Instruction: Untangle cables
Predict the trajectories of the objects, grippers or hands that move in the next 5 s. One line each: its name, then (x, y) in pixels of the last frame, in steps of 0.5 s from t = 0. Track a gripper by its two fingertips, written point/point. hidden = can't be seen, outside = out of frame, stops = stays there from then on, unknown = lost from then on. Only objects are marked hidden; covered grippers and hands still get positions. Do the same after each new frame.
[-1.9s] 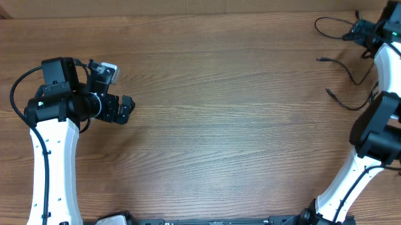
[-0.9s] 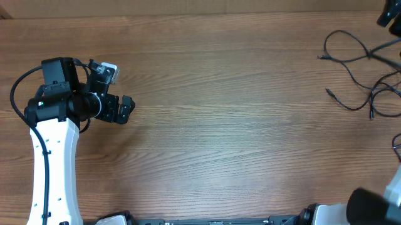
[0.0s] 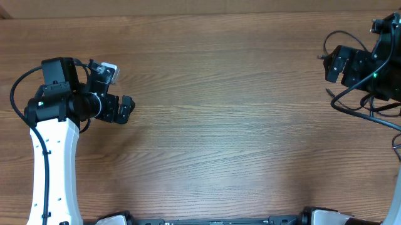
robot's left gripper: (104, 97)/(134, 105) (104, 97)/(134, 105) (104, 97)/(134, 105) (104, 97)/(134, 105) (131, 95)/(159, 111) (133, 96)/(162, 112) (130, 99)/(164, 115) (121, 115)/(157, 127) (115, 126)/(150, 131) (110, 130)/(145, 133) (110, 130)/(145, 133)

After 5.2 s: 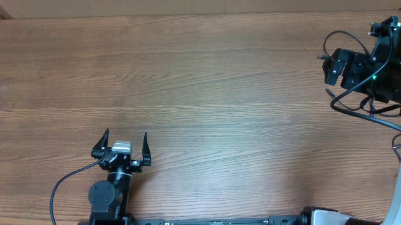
robot's right gripper: (326, 65)/(366, 78) (326, 65)/(366, 78) (326, 65)/(366, 78) (329, 43)/(369, 55) (337, 34)/(378, 44) (325, 56)/(360, 63) (318, 78)/(349, 80) (312, 99)/(339, 101) (306, 111)/(332, 113) (303, 114)/(328, 118) (299, 123)/(325, 127)

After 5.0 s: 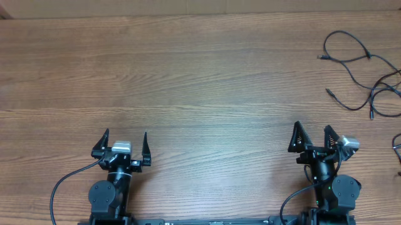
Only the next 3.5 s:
robot's right gripper: (299, 123)/(325, 127) (294, 125)/(324, 124) (289, 127)/(321, 123) stops

